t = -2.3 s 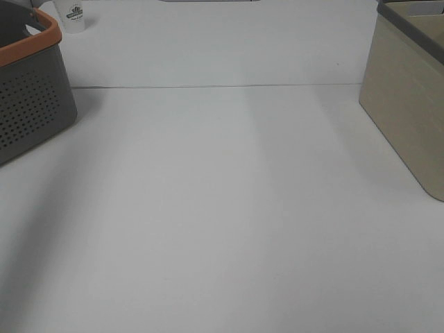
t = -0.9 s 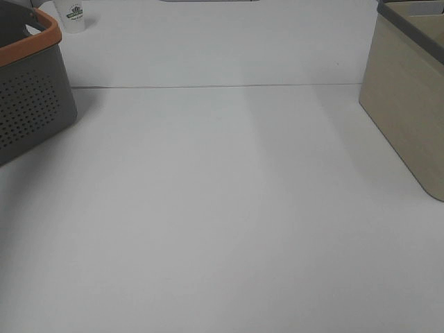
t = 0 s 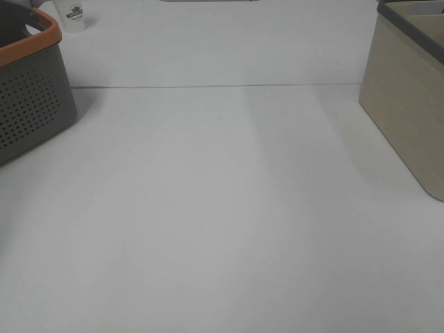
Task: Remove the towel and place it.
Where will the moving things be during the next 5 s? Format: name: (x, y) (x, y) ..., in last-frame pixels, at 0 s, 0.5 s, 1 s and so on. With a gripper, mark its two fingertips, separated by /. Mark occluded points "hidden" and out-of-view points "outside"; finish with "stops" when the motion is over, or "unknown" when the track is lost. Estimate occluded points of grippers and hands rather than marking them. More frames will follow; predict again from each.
dark grey towel: hidden hidden hidden hidden hidden hidden hidden hidden (99, 15) (138, 30) (162, 73)

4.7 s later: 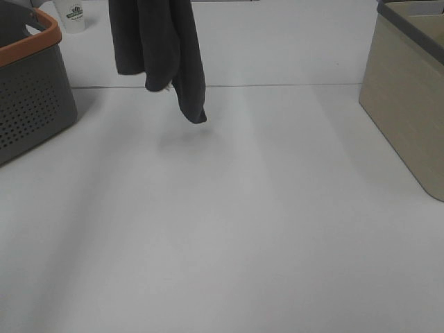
dark grey towel: (160, 38) (163, 90) (152, 86) (140, 85) (140, 84) (148, 83) (143, 95) (142, 102) (144, 104) (135, 105) (154, 98)
right gripper: outside outside outside (337, 114)/(375, 74) (286, 136)/(312, 103) (222, 155)/(244, 122) (205, 179)/(225, 150) (197, 190)/(215, 163) (186, 192)/(203, 165) (193, 176)/(197, 169) (241, 149)/(244, 144)

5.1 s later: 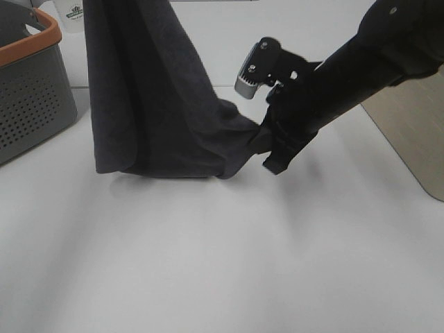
dark grey towel: (157, 97) (195, 93) (216, 78) (212, 49) (223, 82) (212, 137) (215, 152) (218, 165) stops
left gripper: outside outside outside outside (140, 43)/(137, 37) (110, 131)/(107, 126) (106, 144)/(102, 138) (119, 144)/(77, 127) (108, 101)/(77, 76) (98, 71)/(80, 44) outside
right gripper: (248, 145)/(250, 140) (290, 72)/(293, 66) (304, 24)/(307, 19) (277, 14)/(279, 10) (291, 78)/(295, 72) (298, 147)/(301, 142) (300, 178)/(304, 173) (299, 184)/(327, 177) (299, 123)/(337, 119) (318, 53)/(365, 46) (363, 21)/(420, 16)

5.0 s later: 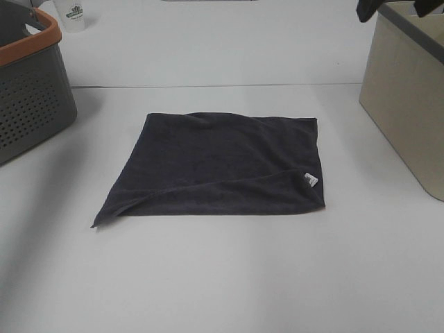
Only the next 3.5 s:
right gripper: (363, 21)/(420, 16) (388, 9)/(443, 6) outside outside outside outside outside outside

